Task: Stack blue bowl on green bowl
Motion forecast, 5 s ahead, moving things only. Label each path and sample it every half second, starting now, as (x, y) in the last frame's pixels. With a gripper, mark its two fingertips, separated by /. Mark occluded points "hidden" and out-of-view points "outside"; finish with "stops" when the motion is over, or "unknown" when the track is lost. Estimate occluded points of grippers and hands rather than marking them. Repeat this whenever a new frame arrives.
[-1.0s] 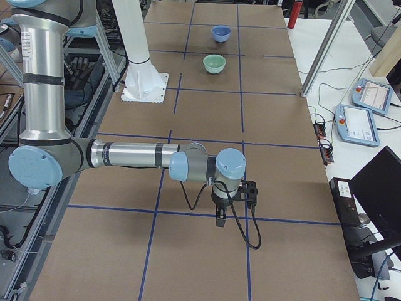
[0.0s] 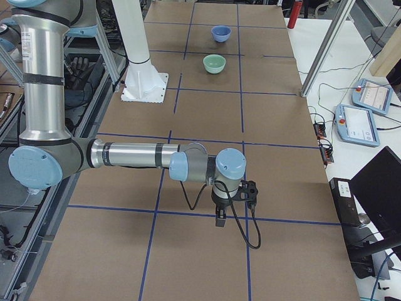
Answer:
blue bowl: (221, 33) (221, 33) (221, 33) (221, 33) (221, 33) (221, 35) (221, 42) (221, 49) (220, 54) (218, 58) (216, 60)
left gripper: outside outside (223, 21)/(223, 20) (222, 27)/(222, 25) (221, 29)/(221, 27) (220, 29)/(220, 28) (219, 36)/(218, 35) (217, 42)/(217, 42) (216, 48)/(215, 47) (214, 51)/(213, 50) (213, 53)/(211, 52)

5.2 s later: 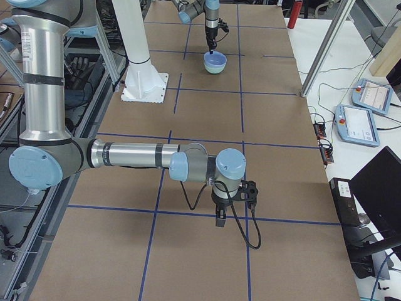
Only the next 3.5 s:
left gripper: (212, 54)/(211, 53) (213, 53)/(212, 52) (217, 34)/(216, 33) (221, 13)/(221, 11) outside outside outside outside

